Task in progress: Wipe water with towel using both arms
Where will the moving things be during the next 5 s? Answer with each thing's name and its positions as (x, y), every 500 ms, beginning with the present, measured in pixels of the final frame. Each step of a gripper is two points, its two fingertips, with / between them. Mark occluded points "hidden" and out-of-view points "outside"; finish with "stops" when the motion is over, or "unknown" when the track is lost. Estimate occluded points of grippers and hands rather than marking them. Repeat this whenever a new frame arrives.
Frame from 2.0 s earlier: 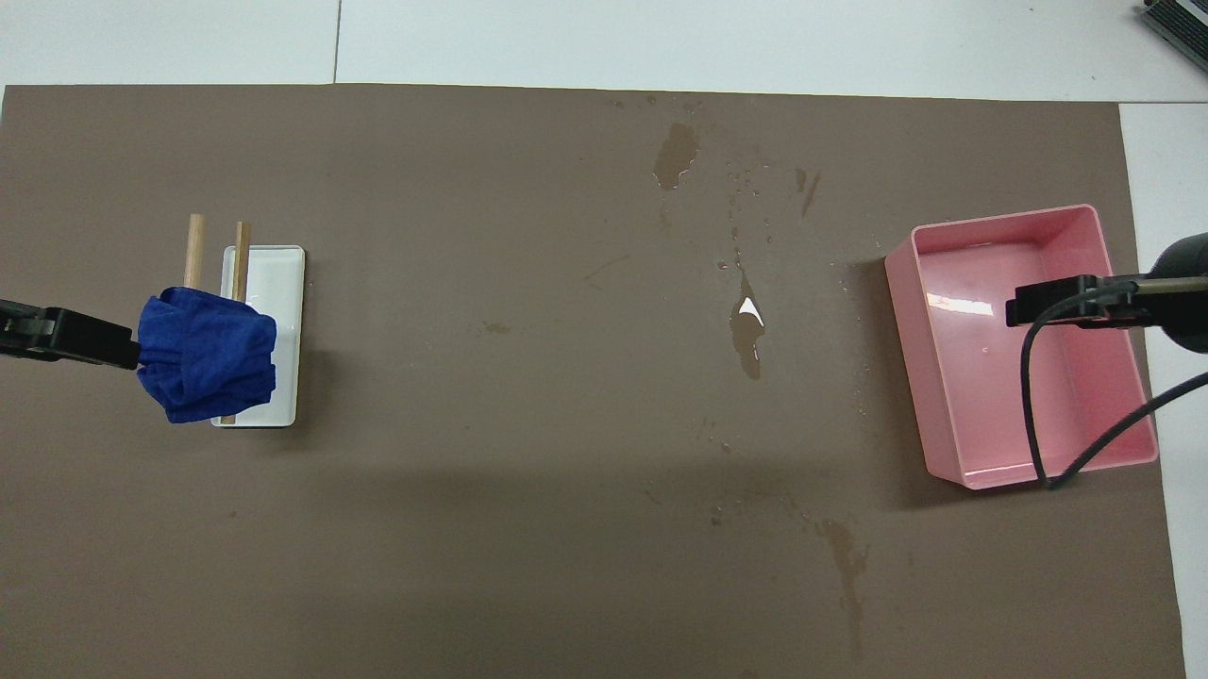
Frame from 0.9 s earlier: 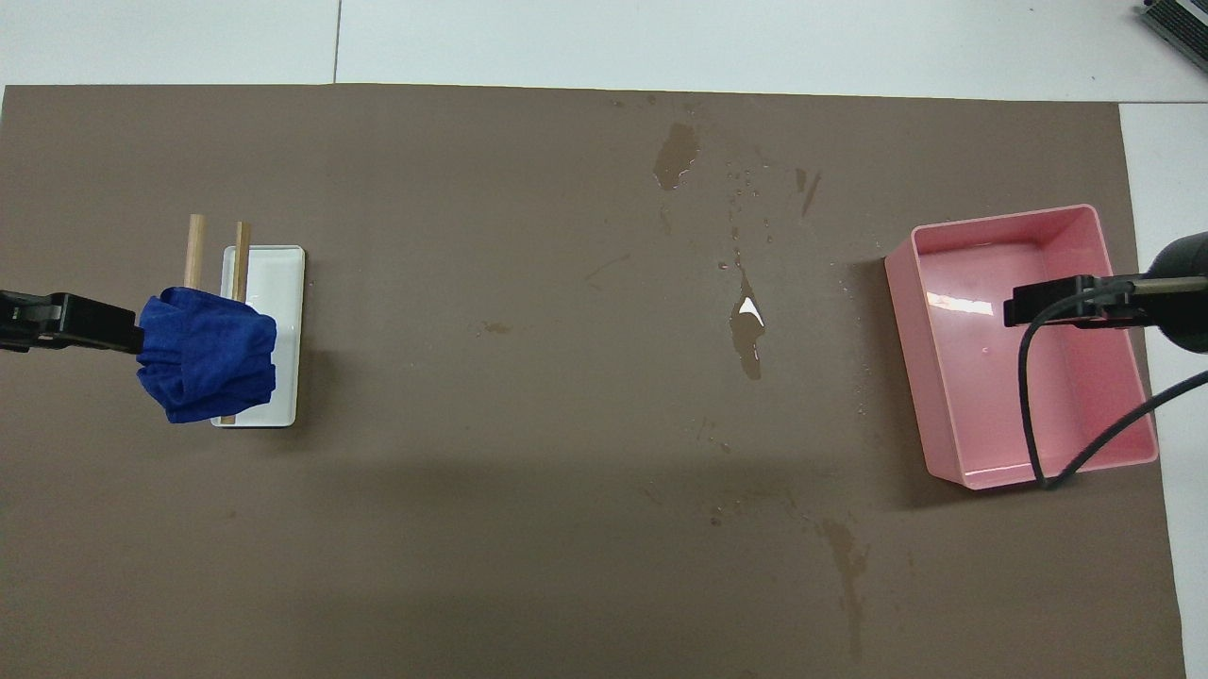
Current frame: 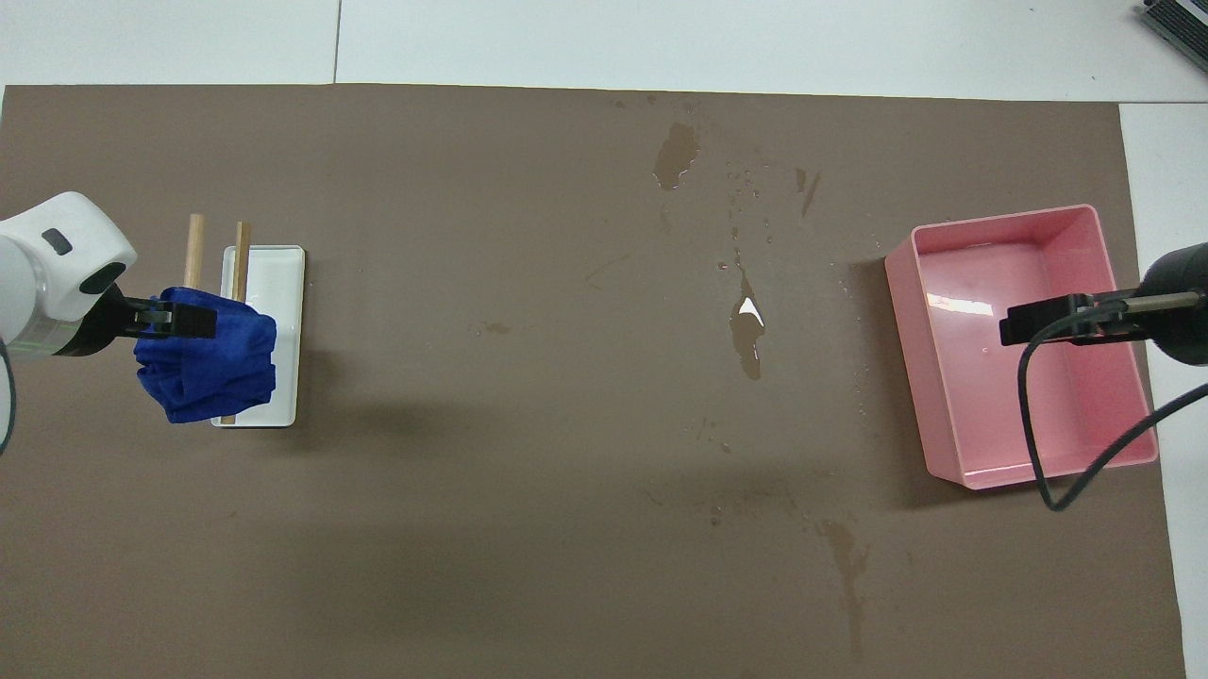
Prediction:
blue towel: (206, 355) (206, 355) (206, 359) (207, 359) (184, 351) (168, 352) (291, 360) (396, 366) (513, 372) (619, 379) (659, 387)
robot's left gripper: (200, 321)/(111, 317) (225, 330)/(144, 320) (223, 349)/(151, 335) (187, 341)/(161, 336) (153, 329)/(133, 326) (138, 327)/(117, 325) (285, 329)/(264, 330) (419, 354)/(397, 357) (517, 340)/(496, 346) (604, 349)/(583, 356) (647, 369)/(625, 375)
robot's right gripper: (1110, 330)/(1007, 333) (1096, 345)/(995, 348) (1052, 368)/(959, 355) (995, 352)/(913, 322) (948, 350)/(880, 302) (930, 350)/(869, 292) (777, 375)/(730, 298) (715, 387)/(688, 296) (669, 388)/(659, 286) (626, 397)/(613, 301) (624, 389)/(612, 293)

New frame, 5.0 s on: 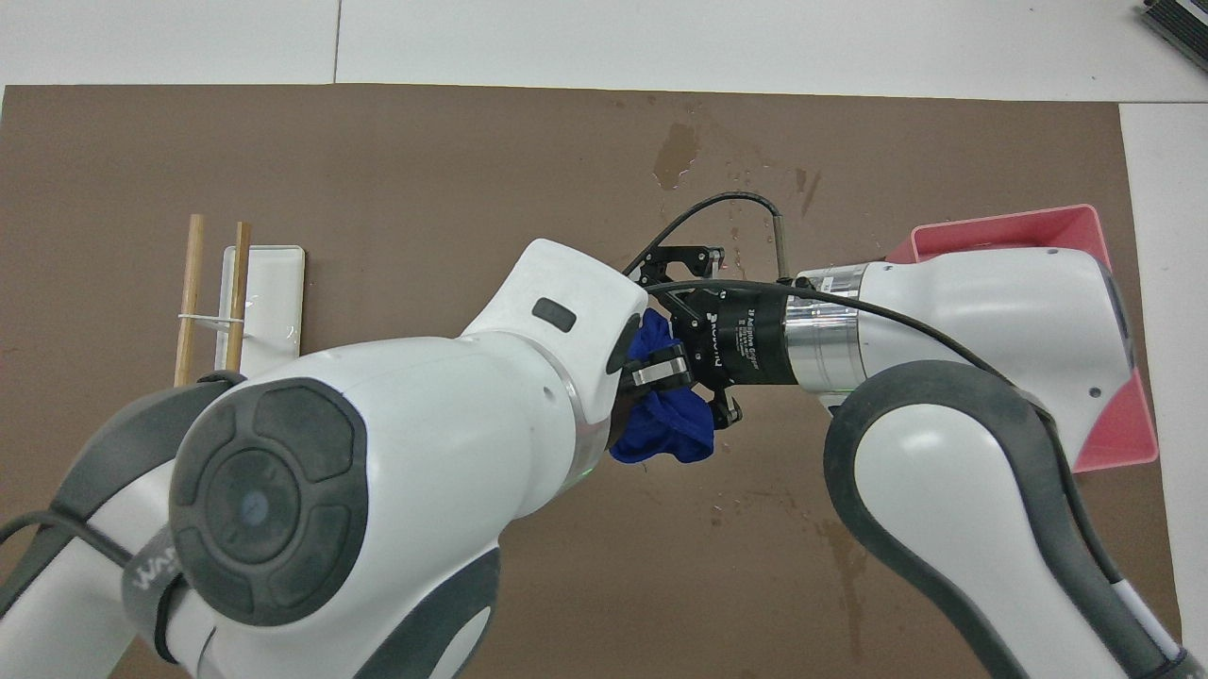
blue towel: (659, 387) (653, 387) (659, 388) (694, 392) (760, 392) (781, 374) (767, 352) (750, 332) (756, 297) (764, 270) (765, 261)
robot's left gripper: (647, 369)/(625, 375) (640, 361)/(619, 368) (659, 363)/(618, 375) (630, 368)/(532, 391) (466, 370)/(369, 377) (236, 343)/(139, 332) (156, 308)/(44, 292) (168, 311)/(59, 294) (170, 320)/(62, 304) (169, 322)/(61, 306) (159, 320)/(50, 306)
robot's right gripper: (624, 389)/(612, 293) (610, 368)/(604, 327) (641, 373)/(636, 357) (659, 375)/(654, 360) (727, 388)/(716, 379) (775, 351)/(763, 348) (759, 345)/(749, 343) (730, 329)/(729, 329) (742, 280)/(742, 280) (769, 252)/(769, 252) (713, 262)/(713, 262)

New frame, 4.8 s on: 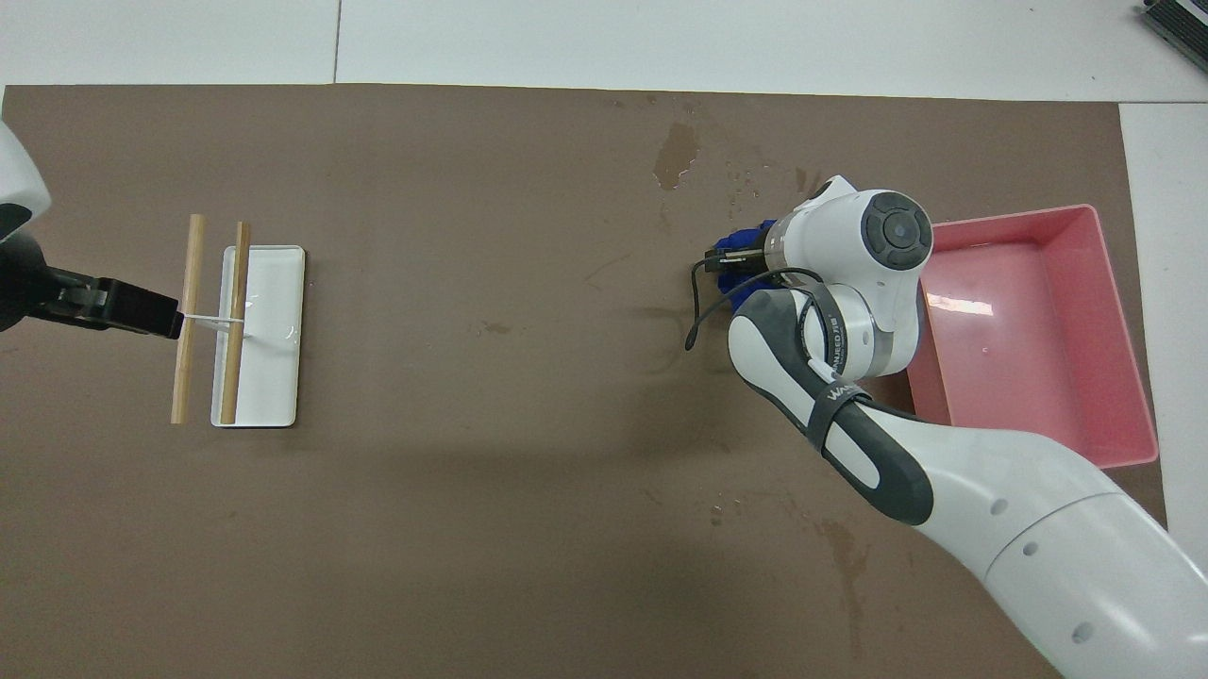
blue towel: (755, 266) (777, 255) (852, 251) (1060, 267) (1111, 271) (1067, 281) (985, 321) stops
robot's right gripper: (736, 263)/(736, 263) (707, 250)/(707, 250) (818, 233)/(818, 233) (1085, 259)/(1085, 259) (1085, 260)/(1084, 260) (1114, 247)/(1061, 262) (1147, 212)/(1059, 240) (1157, 224)/(1068, 252) (1182, 286)/(1086, 306) (1151, 324)/(1053, 337) (1120, 328)/(1024, 344)

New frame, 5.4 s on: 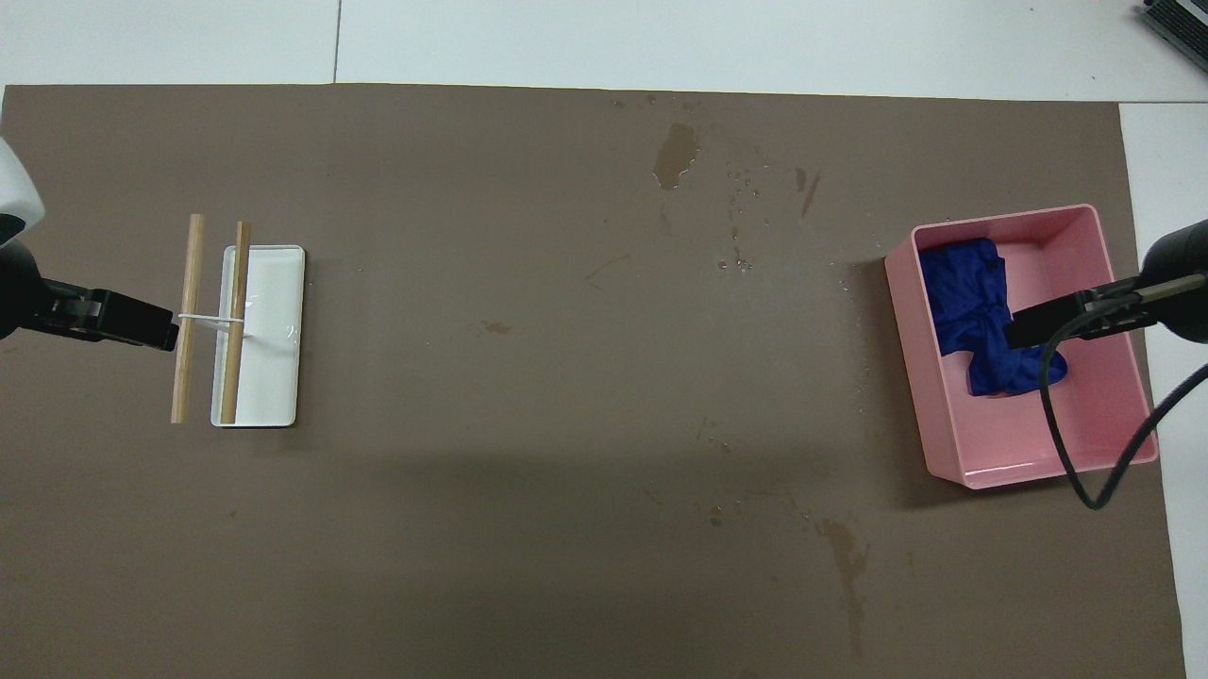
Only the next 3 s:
robot's right gripper: (1109, 317)/(1013, 335) (1110, 317)/(1014, 336) (1113, 318)/(1015, 337) (1055, 327)/(961, 351) (1090, 356)/(993, 378) (1105, 335)/(1009, 354) (1097, 321)/(1002, 339)

